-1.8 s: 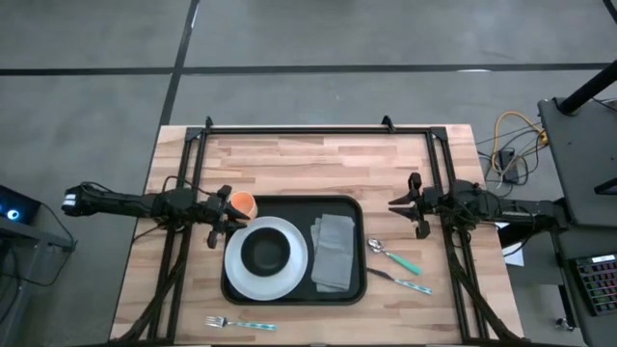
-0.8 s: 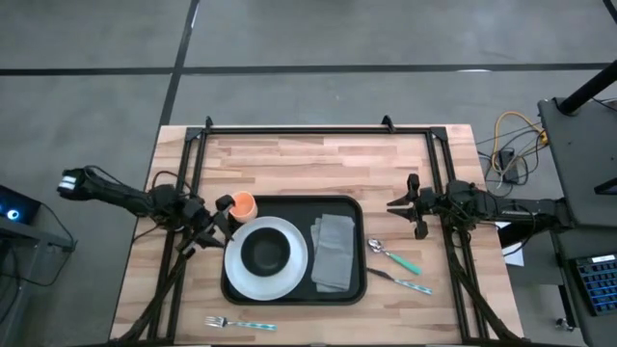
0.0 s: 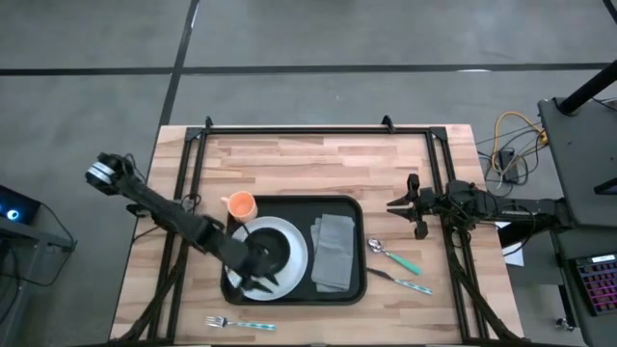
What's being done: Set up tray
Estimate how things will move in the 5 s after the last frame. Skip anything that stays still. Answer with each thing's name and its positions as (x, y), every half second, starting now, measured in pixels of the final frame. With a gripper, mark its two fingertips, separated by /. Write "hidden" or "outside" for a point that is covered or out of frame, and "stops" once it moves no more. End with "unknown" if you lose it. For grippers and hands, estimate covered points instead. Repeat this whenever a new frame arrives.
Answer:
fork with patterned handle: (240, 324) (240, 324) (240, 324) (240, 324) (240, 324) (237, 322) (232, 321) (242, 310) (263, 292) (288, 274) (307, 261)
robot's left gripper: (276, 284)/(272, 290) (271, 317)/(268, 324) (251, 320)/(250, 326) (247, 325)/(246, 332) (248, 323)/(246, 330) (245, 327)/(245, 328) (229, 320)/(229, 320) (245, 318)/(245, 319) (265, 296)/(265, 296) (290, 274)/(289, 274) (305, 260)/(305, 260)

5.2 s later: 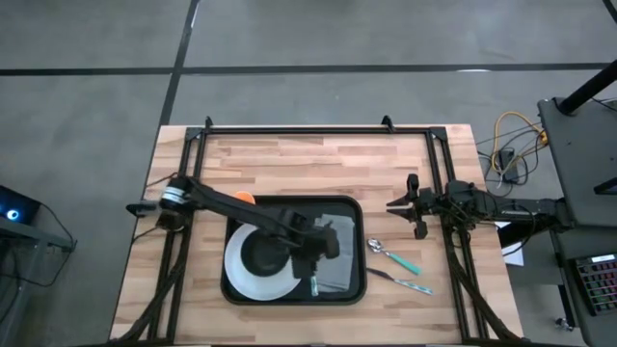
fork with patterned handle: (311, 260) (320, 260) (328, 257) (332, 252) stops
robot's left gripper: (312, 259)/(311, 259) (321, 265)/(321, 265) (331, 259)/(330, 259) (335, 252)/(334, 252) (335, 253)/(334, 253) (339, 251)/(337, 251) (334, 251)/(332, 251) (347, 249)/(336, 252) (353, 236)/(344, 246) (325, 263)/(315, 271) (305, 232)/(297, 244)

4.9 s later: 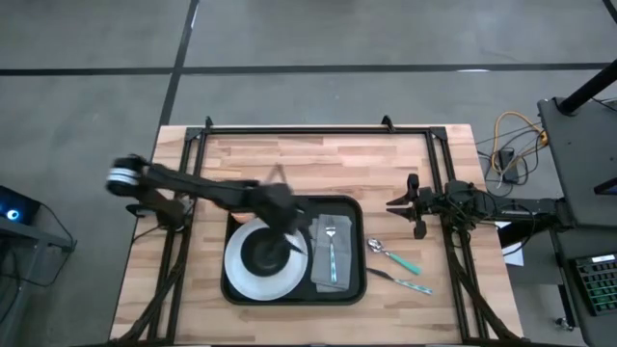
robot's left gripper: (313, 239)/(305, 250) (279, 210)/(276, 224) (262, 201)/(261, 215) (249, 197)/(248, 211) (240, 195)/(239, 209) (235, 194)/(234, 208) (241, 200)/(240, 214) (242, 202)/(241, 216) (246, 205)/(245, 218) (249, 208)/(248, 221) (250, 209)/(249, 222)

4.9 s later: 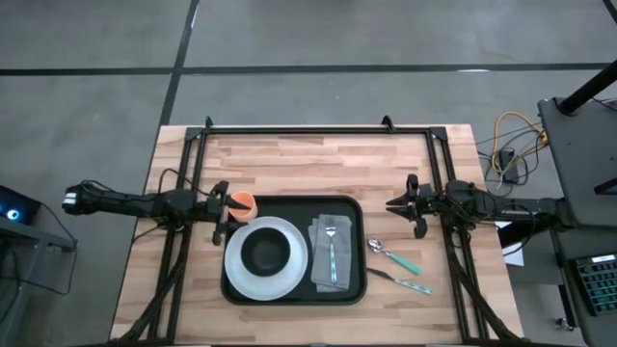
robot's left gripper: (250, 209)/(249, 222) (250, 207)/(249, 220) (241, 200)/(240, 213) stops
robot's right gripper: (386, 208)/(385, 205) (384, 209)/(383, 206) (384, 210)/(383, 206) (384, 209)/(383, 206) (386, 218)/(386, 215) (392, 232)/(392, 229) (398, 256)/(398, 253) (399, 274)/(399, 271) (398, 291)/(398, 287) (400, 285)/(401, 280) (401, 285)/(402, 276)

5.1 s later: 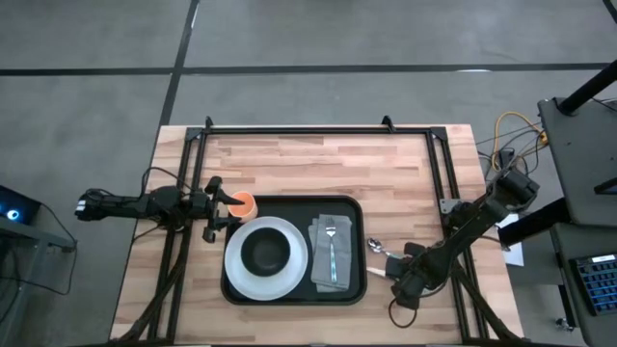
knife with patterned handle: (399, 280) (402, 281) (405, 282) (411, 285) (415, 287) (413, 285) (410, 287) (407, 287) stops
robot's right gripper: (401, 284)/(403, 276) (403, 283)/(403, 282) (410, 286)/(410, 286) (412, 292)/(412, 291) (414, 289)/(415, 289) (412, 287)/(412, 287) (409, 289)/(409, 289) (406, 290)/(407, 290) (404, 288)/(409, 281) (399, 269)/(404, 260) (389, 259)/(394, 250)

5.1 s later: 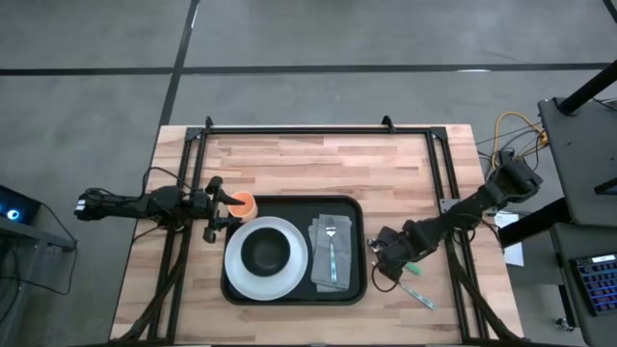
spoon with green handle: (394, 256) (394, 256) (394, 256) (382, 255) (358, 255) (343, 251) (328, 248) (319, 248) (319, 254) stops
robot's right gripper: (391, 259)/(395, 250) (394, 259)/(396, 256) (395, 258)/(396, 258) (384, 259)/(385, 259) (355, 255)/(356, 255) (332, 250)/(333, 250) (320, 249)/(321, 249) (318, 247)/(319, 247) (318, 255)/(319, 255) stops

